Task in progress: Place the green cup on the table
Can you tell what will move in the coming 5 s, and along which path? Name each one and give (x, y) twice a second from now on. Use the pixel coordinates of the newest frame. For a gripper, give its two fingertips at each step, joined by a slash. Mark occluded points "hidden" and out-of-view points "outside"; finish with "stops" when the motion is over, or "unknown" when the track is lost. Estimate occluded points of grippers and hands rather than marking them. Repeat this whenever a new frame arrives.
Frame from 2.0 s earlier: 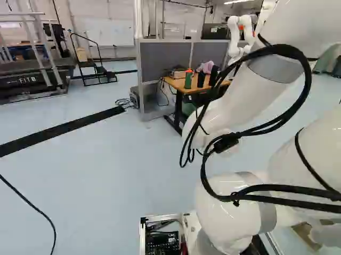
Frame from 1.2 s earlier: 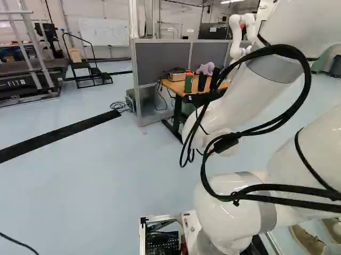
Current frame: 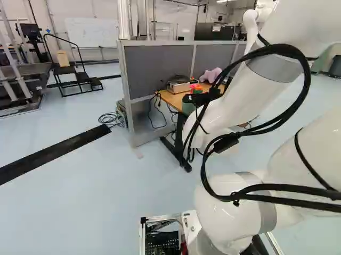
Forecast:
pale green cup: (191, 109) (189, 106) (185, 103) hidden hidden hidden hidden hidden hidden hidden hidden
robot gripper: (184, 114)/(202, 113) (181, 110)/(198, 109) (177, 106)/(194, 105) (174, 102)/(189, 101) (171, 99)/(186, 98) (170, 97)/(184, 96) (170, 95)/(184, 95) (171, 95)/(184, 95) (172, 96)/(185, 95) stops

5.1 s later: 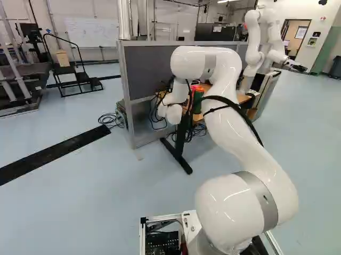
robot gripper: (174, 98)/(186, 98) (172, 98)/(188, 98) (170, 98)/(189, 98) (170, 97)/(189, 96) (169, 93)/(188, 93) (167, 89)/(187, 89) (166, 87)/(186, 87) (165, 86)/(185, 85) stops

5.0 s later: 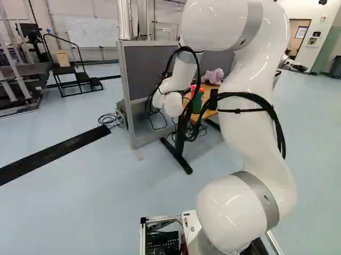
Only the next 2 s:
robot gripper: (163, 87)/(185, 87) (164, 92)/(188, 92) (166, 97)/(190, 97) (171, 104)/(197, 104) (175, 108)/(203, 108)

